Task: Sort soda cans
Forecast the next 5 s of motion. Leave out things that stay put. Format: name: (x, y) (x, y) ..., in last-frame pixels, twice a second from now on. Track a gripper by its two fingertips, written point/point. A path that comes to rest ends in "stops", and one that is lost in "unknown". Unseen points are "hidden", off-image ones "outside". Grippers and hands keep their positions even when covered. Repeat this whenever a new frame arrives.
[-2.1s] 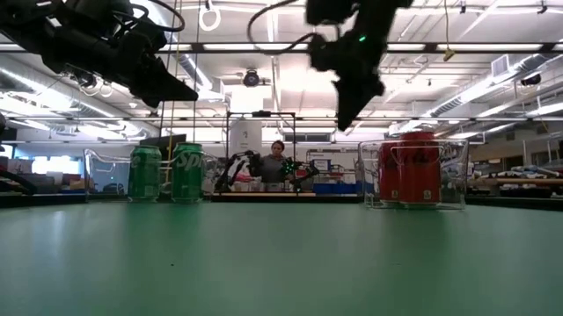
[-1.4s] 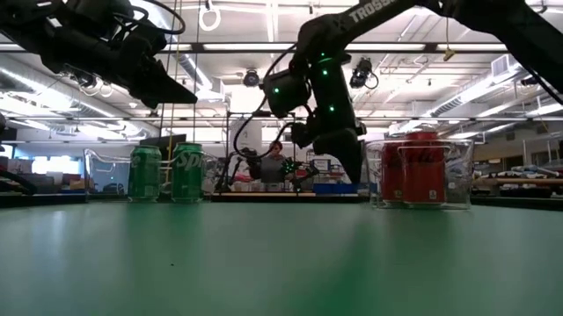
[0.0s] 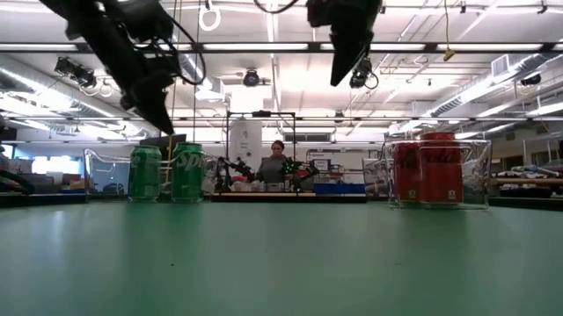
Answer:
clear bin for Sprite cans: (150, 176) (150, 176) (150, 176) (150, 176) (143, 174) (135, 172) (128, 172) (129, 171) (148, 169) (167, 167) (171, 167)
green Sprite can: (144, 174) (144, 174) (144, 174) (144, 174) (137, 170) (125, 167) (96, 168) (89, 167) (106, 166) (122, 166) (126, 166)
green Sprite can: (186, 173) (187, 173) (188, 173) (188, 173) (186, 171) (180, 170) (162, 168) (155, 166) (162, 163) (170, 160) (172, 159)
robot's left gripper: (172, 134)/(173, 134) (191, 150)/(197, 152) (174, 165)/(174, 165) (194, 139)/(197, 141) (193, 155)/(197, 160) (179, 166)/(179, 166) (166, 153)/(166, 153) (146, 149)/(146, 149) (134, 133)/(132, 133) (155, 120)/(136, 117) (96, 92)/(95, 92)
robot's right gripper: (333, 86)/(333, 86) (343, 71)/(343, 71) (341, 73)/(341, 73) (340, 73)/(340, 73) (340, 74)/(340, 74) (340, 74)/(340, 74) (340, 73)/(340, 73) (326, 64)/(326, 64) (292, 100)/(292, 100) (286, 100)/(286, 100) (283, 105)/(283, 105)

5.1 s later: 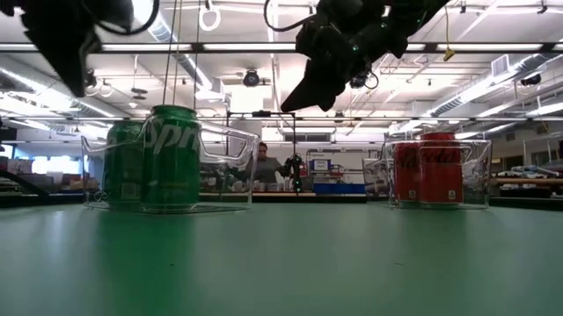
clear bin for Sprite cans: (171, 167) (171, 167) (186, 167) (178, 166) (178, 166) (158, 166) (138, 166) (121, 167) (106, 170) (114, 170) (114, 170)
green Sprite can: (126, 166) (126, 166) (146, 166) (171, 167) (171, 167) (156, 167) (141, 167) (129, 168) (116, 170) stops
green Sprite can: (172, 159) (172, 159) (175, 159) (149, 159) (149, 159) (130, 159) (111, 160) (93, 161) (71, 164) (86, 165) (86, 165)
robot's left gripper: (80, 97)/(80, 97) (61, 147)/(61, 147) (105, 163)/(105, 163) (148, 148)/(148, 148) (170, 112)/(170, 112) (187, 70)/(187, 70) (192, 88)/(192, 88) (113, 136)/(113, 136) (97, 163)/(97, 163) (120, 146)/(120, 146) (52, 25)/(52, 25)
robot's right gripper: (283, 107)/(283, 107) (269, 129)/(269, 129) (259, 152)/(259, 152) (249, 140)/(249, 140) (246, 132)/(246, 132) (254, 160)/(254, 160) (208, 178)/(208, 178) (215, 144)/(215, 144) (254, 129)/(254, 129) (261, 126)/(261, 126) (281, 83)/(281, 83)

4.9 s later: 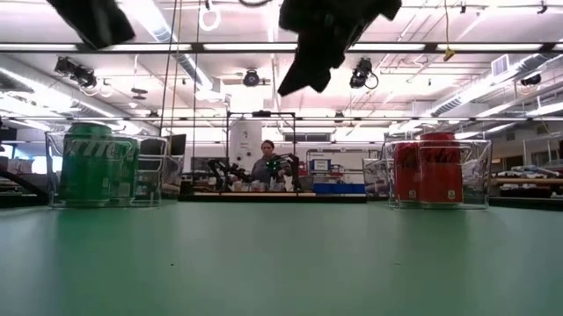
silver Diet Coke can: hidden hidden hidden hidden hidden hidden (11, 140) (61, 133) (81, 124) (84, 121) (83, 120)
robot's left gripper: (100, 46)/(100, 46) outside outside outside outside outside outside (86, 123)/(40, 104) (110, 108)/(69, 92) stops
robot's right gripper: (280, 91)/(280, 91) (283, 69)/(283, 69) (289, 54)/(289, 54) (297, 49)/(297, 49) (299, 51)/(299, 51) (303, 55)/(303, 55) (442, 12)/(442, 12) outside outside outside (414, 92)/(414, 92)

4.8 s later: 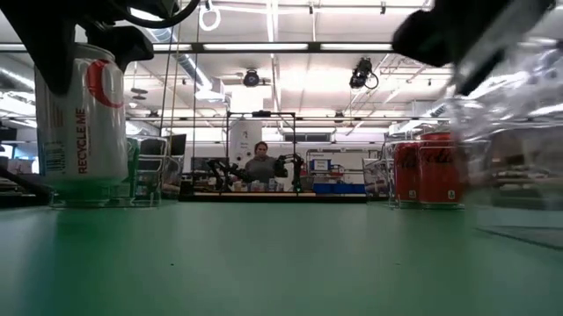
clear bin for Diet Coke cans: (528, 132) (491, 139) (479, 140) (464, 143) (418, 151) stops
silver Diet Coke can: (82, 120) (84, 120) (90, 118) (96, 116) (122, 90) (227, 20) (285, 62) (299, 118) (306, 123) (322, 138) (309, 131)
robot's left gripper: (107, 108)/(64, 91) (110, 108)/(67, 91) (119, 108)/(80, 91) (118, 107)/(80, 88) (130, 88)/(91, 58) (224, 11)/outside (292, 53)/(274, 25) (307, 110)/(279, 93) (314, 114)/(282, 92) (325, 111)/(288, 86) (312, 104)/(280, 87)
robot's right gripper: (475, 88)/(475, 88) (334, 91)/(334, 91) (392, 68)/(392, 68) (343, 137)/(343, 137) (292, 110)/(292, 110) outside (424, 12)/(424, 12) (435, 14)/(435, 14) stops

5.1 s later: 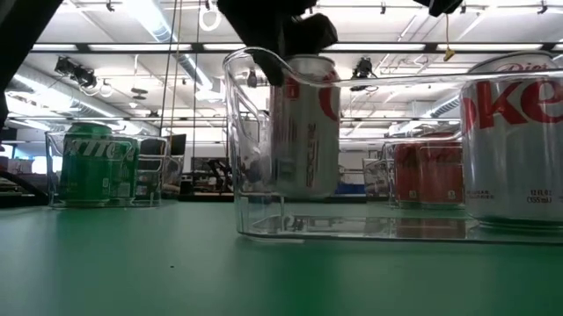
clear bin for Diet Coke cans: (415, 153) (413, 154) (413, 154) (413, 154) (413, 154) (413, 154) (426, 154) (420, 152) (409, 149) (356, 151) (321, 152)
silver Diet Coke can: (304, 128) (334, 142) (331, 145) (330, 146) (330, 146) (330, 146) (341, 146) (344, 152) (345, 159) hidden hidden
silver Diet Coke can: (519, 141) (516, 141) (516, 141) (516, 141) (516, 141) (516, 141) (524, 142) (494, 141) (455, 139) (381, 141) (332, 143)
robot's left gripper: (305, 97)/(275, 82) (331, 109)/(303, 90) (327, 131)/(304, 118) (304, 106)/(277, 94) (214, 59)/(195, 52) (179, 27)/(179, 26) (233, 119)/(233, 119) (265, 122)/(265, 122) (258, 156)/(258, 156) (255, 156)/(255, 156) (216, 96)/(216, 96)
robot's right gripper: (437, 11)/(437, 11) (437, 8)/(437, 8) (437, 9)/(437, 9) (436, 8)/(436, 8) (450, 7)/(450, 7) (520, 6)/(520, 6) outside (541, 142)/(541, 142) (537, 130)/(537, 130) (445, 165)/(445, 165) (409, 114)/(409, 114)

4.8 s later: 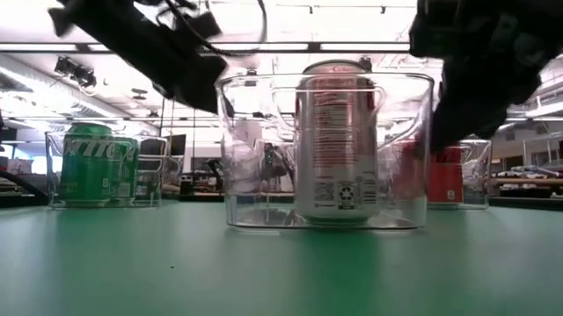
red Coca-Cola can: (441, 169) (441, 169) (441, 169) (441, 169) (441, 169) (441, 169) (441, 169) (441, 169) (441, 169) (435, 169) (428, 168)
clear bin for Diet Coke cans: (325, 152) (316, 153) (314, 153) (288, 164) (283, 169) (277, 171) (276, 173) (276, 174) (277, 175) stops
silver Diet Coke can: (336, 143) (326, 143) (325, 144) (298, 156) (292, 163) (285, 166) stops
robot's left gripper: (231, 115)/(231, 115) (197, 69)/(197, 69) (143, 21)/(143, 21) (177, 72)/(177, 72) (236, 127)/(236, 127) (242, 155)/(242, 155) (243, 159)/(243, 159) (246, 160)/(246, 160) (255, 149)/(255, 149) (257, 140)/(257, 140) (244, 109)/(244, 109)
robot's right gripper: (417, 154)/(417, 154) (393, 17)/(393, 17) (399, 118)/(399, 118) (343, 142)/(343, 142) (315, 177)/(315, 177) (301, 178)/(301, 178) (316, 201)/(316, 201) (324, 204)/(324, 204) (342, 191)/(342, 191) (322, 145)/(322, 145) (309, 155)/(309, 155)

